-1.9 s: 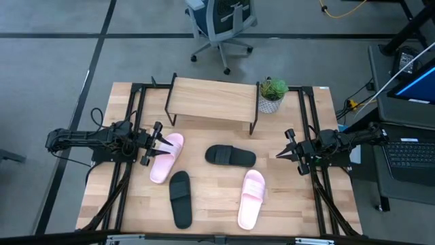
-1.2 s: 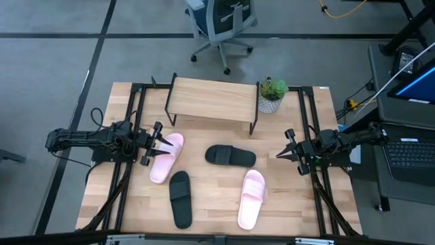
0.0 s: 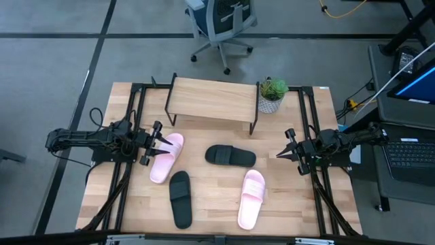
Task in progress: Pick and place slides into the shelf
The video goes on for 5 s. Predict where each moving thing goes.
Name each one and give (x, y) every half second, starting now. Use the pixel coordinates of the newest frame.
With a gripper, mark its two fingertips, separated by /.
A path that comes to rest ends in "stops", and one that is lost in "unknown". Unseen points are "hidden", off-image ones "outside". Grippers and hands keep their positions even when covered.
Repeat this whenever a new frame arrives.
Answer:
robot's left gripper: (173, 146)/(171, 153) (175, 137)/(173, 144) (173, 143)/(173, 146) (173, 147)/(173, 147) (173, 147)/(173, 148) (173, 146)/(173, 146) (170, 148)/(170, 148) (173, 146)/(173, 146) (178, 150)/(178, 150) (182, 156)/(182, 156) (186, 162)/(186, 162)
robot's right gripper: (277, 157)/(277, 156) (277, 157)/(276, 156) (277, 157)/(276, 156) (277, 157)/(277, 157) (275, 155)/(275, 155) (276, 155)/(275, 155) (279, 153)/(279, 153) (275, 154)/(275, 154) (271, 161)/(271, 161) (266, 167)/(266, 167) (262, 174)/(262, 174)

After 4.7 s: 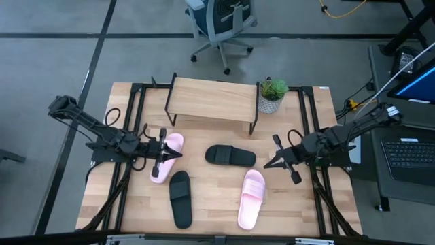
robot's left gripper: (183, 156)/(183, 156) (188, 163)/(188, 163) (192, 168)/(192, 169) (195, 176)/(195, 176) stops
robot's right gripper: (264, 168)/(264, 168) (261, 175)/(261, 175) (254, 185)/(254, 185) (251, 196)/(251, 196) (256, 196)/(256, 196) (254, 198)/(255, 194) (256, 202)/(257, 196) (254, 200)/(255, 194) (254, 198)/(255, 192) (254, 197)/(255, 191) (256, 193)/(257, 188)

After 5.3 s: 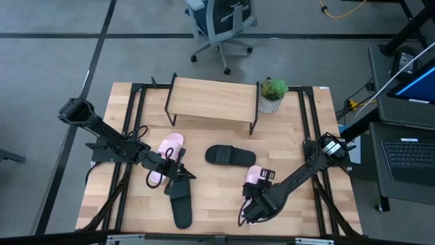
pink slide sandal: (253, 195) (254, 193) (254, 192) (255, 191) (251, 181) (247, 170) (244, 148) (243, 127) (242, 110) (242, 105) (243, 102)
robot's left gripper: (196, 178)/(196, 178) (196, 178)/(196, 178) (196, 178)/(196, 178) (196, 178)/(196, 178) (196, 178)/(196, 178) (196, 178)/(196, 178) (198, 172)/(198, 172) (203, 154)/(203, 154) (205, 147)/(205, 147) (195, 137)/(195, 137) (188, 138)/(188, 138)
robot's right gripper: (259, 191)/(260, 185) (259, 188)/(261, 182) (260, 184)/(260, 184) (262, 182)/(263, 182) (258, 180)/(258, 179) (251, 164)/(251, 164) (248, 141)/(248, 141) (249, 114)/(249, 114) (246, 98)/(246, 98) (247, 89)/(247, 89) (247, 87)/(247, 87)

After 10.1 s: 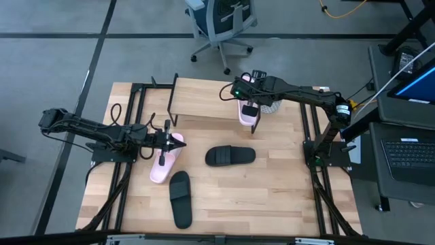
robot's left gripper: (187, 145)/(187, 145) (187, 145)/(187, 145) (187, 145)/(187, 145) (187, 145)/(187, 145) (186, 146)/(186, 146) (186, 149)/(186, 149) (186, 150)/(186, 150) (184, 147)/(184, 147) (176, 151)/(176, 152) (171, 156)/(171, 156) (171, 157)/(171, 157)
robot's right gripper: (251, 92)/(251, 91) (250, 93)/(251, 90) (249, 96)/(251, 89) (244, 95)/(246, 86) (244, 109)/(244, 109) (241, 136)/(241, 135) (242, 155)/(242, 154) (244, 157)/(244, 156) (244, 156)/(244, 156) (243, 150)/(243, 149) (243, 149)/(243, 148)

